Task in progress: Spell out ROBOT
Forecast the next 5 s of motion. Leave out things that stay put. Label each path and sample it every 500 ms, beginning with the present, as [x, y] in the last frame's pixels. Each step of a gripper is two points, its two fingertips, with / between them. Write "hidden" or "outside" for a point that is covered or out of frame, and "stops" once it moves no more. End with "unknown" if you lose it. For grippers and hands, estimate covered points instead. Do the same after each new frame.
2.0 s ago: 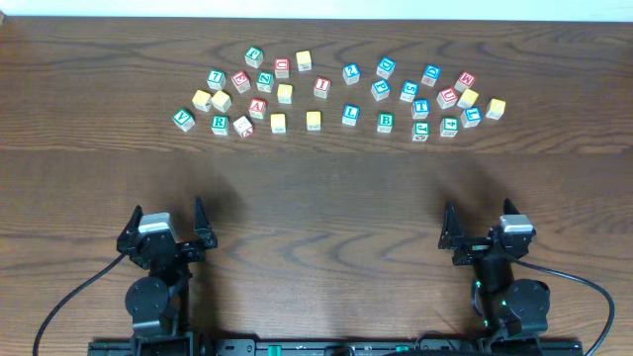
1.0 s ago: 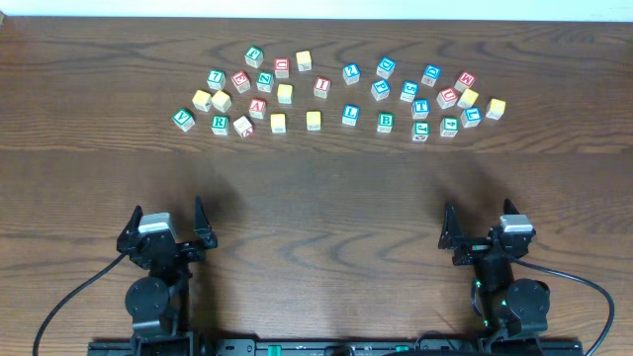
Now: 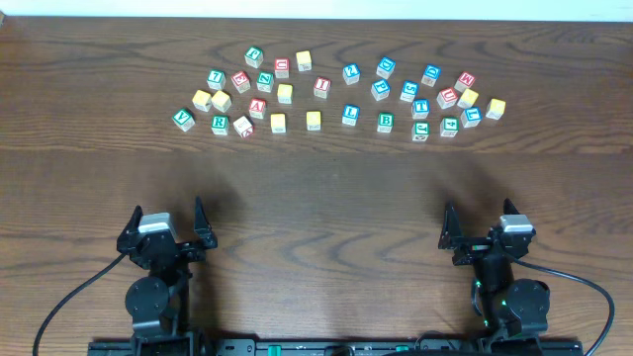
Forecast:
robot's left gripper: [141, 209]/[195, 200] [141, 209]/[195, 200] [141, 209]/[195, 200] [141, 209]/[195, 200] [141, 209]/[195, 200] [141, 209]/[195, 200] [141, 208]/[195, 199] [139, 207]/[194, 198] [138, 205]/[193, 196] [130, 193]/[187, 183] [119, 172]/[179, 163]
robot's right gripper: [450, 202]/[502, 200] [450, 202]/[502, 200] [450, 202]/[502, 200] [450, 202]/[502, 200] [450, 202]/[502, 200] [450, 202]/[503, 200] [451, 201]/[504, 200] [454, 199]/[508, 196] [456, 198]/[512, 195] [463, 190]/[521, 188] [460, 164]/[520, 159]

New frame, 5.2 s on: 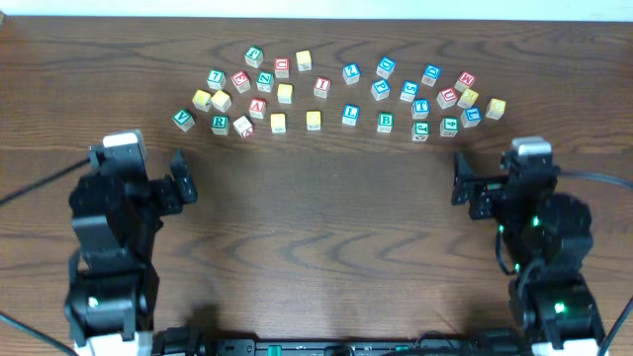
robot's left gripper: [115, 159]/[176, 151] [125, 132]/[185, 126] [136, 105]/[192, 99] [151, 96]/[202, 91] [183, 105]/[225, 106] [186, 105]/[221, 106] [190, 112]/[224, 113] [193, 117]/[226, 118] [199, 121]/[230, 123] [206, 121]/[228, 122] [210, 123]/[223, 123]
robot's right gripper: [457, 152]/[517, 146] [442, 128]/[498, 119] [424, 93]/[475, 85] [412, 90]/[459, 84] stops

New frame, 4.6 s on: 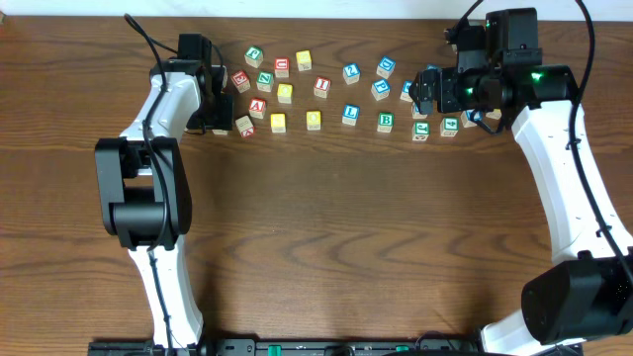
green R block: [220, 125] [216, 124] [217, 129] [239, 153] [263, 171] [275, 177] hidden hidden hidden [279, 169] [279, 169]
robot's left gripper: [207, 122]/[226, 123] [209, 123]/[222, 123] [203, 123]/[217, 122] [232, 145]/[247, 146] [257, 167]/[270, 167] [268, 173]/[281, 174] [272, 164]/[285, 165] [272, 166]/[285, 167] [264, 170]/[287, 172] [252, 147]/[281, 149] [217, 146]/[249, 146]

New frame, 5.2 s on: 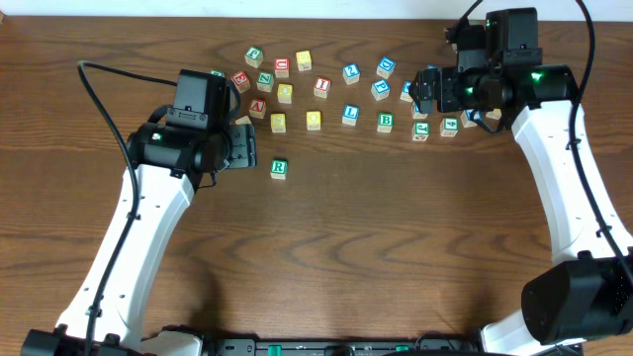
yellow O block: [314, 121] [314, 121] [314, 121] [314, 121] [314, 121] [314, 121] [314, 121] [314, 121] [314, 121] [320, 124] [318, 149]
robot's left gripper: [211, 146]/[248, 144] [207, 141]/[250, 139] [206, 135]/[251, 135] [166, 124]/[212, 116] [163, 130]/[209, 122] [151, 138]/[198, 129] [142, 139]/[190, 130] stops
robot's right gripper: [411, 89]/[458, 84] [409, 90]/[455, 84] [409, 90]/[455, 84] [405, 90]/[445, 91] [386, 58]/[426, 61] [313, 54]/[351, 54] [301, 94]/[331, 93] [302, 112]/[324, 112] [308, 117]/[322, 116] [318, 121]/[327, 120] [311, 148]/[321, 146]

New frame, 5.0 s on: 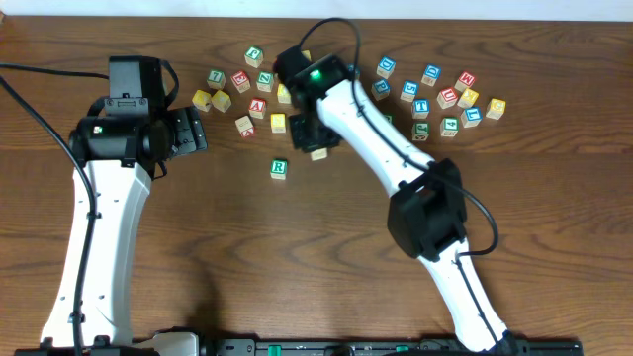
yellow O block: [318, 149] [303, 164] stops
robot's left gripper: [142, 140]/[190, 130] [142, 140]/[190, 130] [142, 141]/[190, 131] [142, 141]/[190, 131] [142, 140]/[190, 131] [142, 141]/[190, 131] [143, 142]/[191, 132] [153, 142]/[199, 132] [155, 143]/[200, 132] stops
robot's right gripper: [311, 148]/[321, 146] [297, 161]/[307, 160] [297, 167]/[308, 167] [289, 173]/[306, 172] [296, 168]/[317, 164] [275, 77]/[306, 72] [297, 85]/[330, 82] [341, 89]/[371, 90] [374, 110]/[401, 112] [374, 117]/[396, 119] [376, 124]/[393, 125]

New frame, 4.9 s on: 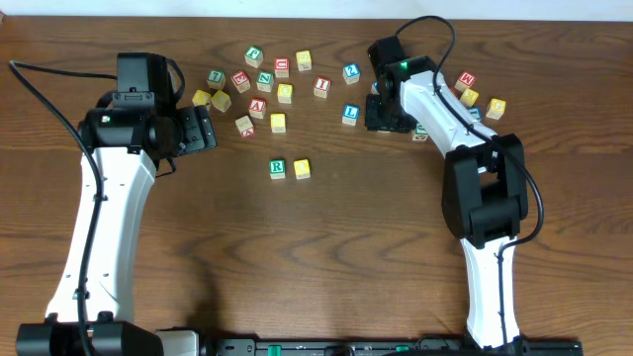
green B block: [385, 122] [370, 129] [355, 137] [340, 144] [326, 163] [321, 168] stops
robot's right gripper: [375, 124]/[393, 126] [381, 122]/[395, 123] [384, 120]/[392, 121] [336, 144]/[344, 143] [322, 162]/[331, 161] [318, 167]/[327, 166] [317, 167]/[326, 166] [312, 171]/[328, 169] [311, 164]/[326, 162] [299, 118]/[319, 115] [288, 89]/[311, 86]

